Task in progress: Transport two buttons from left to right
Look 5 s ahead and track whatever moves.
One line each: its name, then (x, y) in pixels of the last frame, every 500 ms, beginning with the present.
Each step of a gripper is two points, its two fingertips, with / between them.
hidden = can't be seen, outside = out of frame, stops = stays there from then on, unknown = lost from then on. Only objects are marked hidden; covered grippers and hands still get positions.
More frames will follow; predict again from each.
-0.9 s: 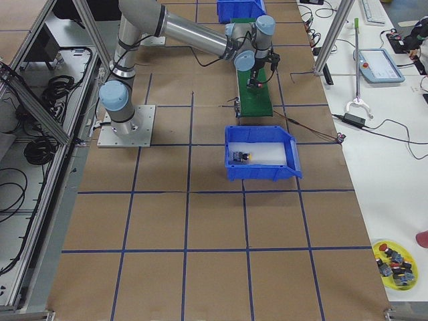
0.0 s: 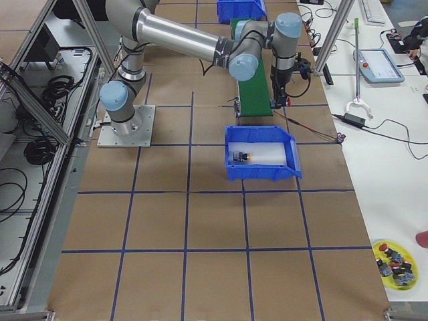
red-capped push button: (280, 103) (276, 127) (272, 147) (270, 150) (268, 154) stops
robot's right gripper: (276, 100)/(277, 106) (274, 131)/(276, 139) (268, 145)/(269, 152) (262, 149)/(264, 156) (266, 148)/(269, 160) (271, 142)/(274, 158) (274, 117)/(277, 133) (262, 66)/(261, 80) (236, 42)/(234, 54) (226, 40)/(223, 53) (225, 36)/(223, 50)

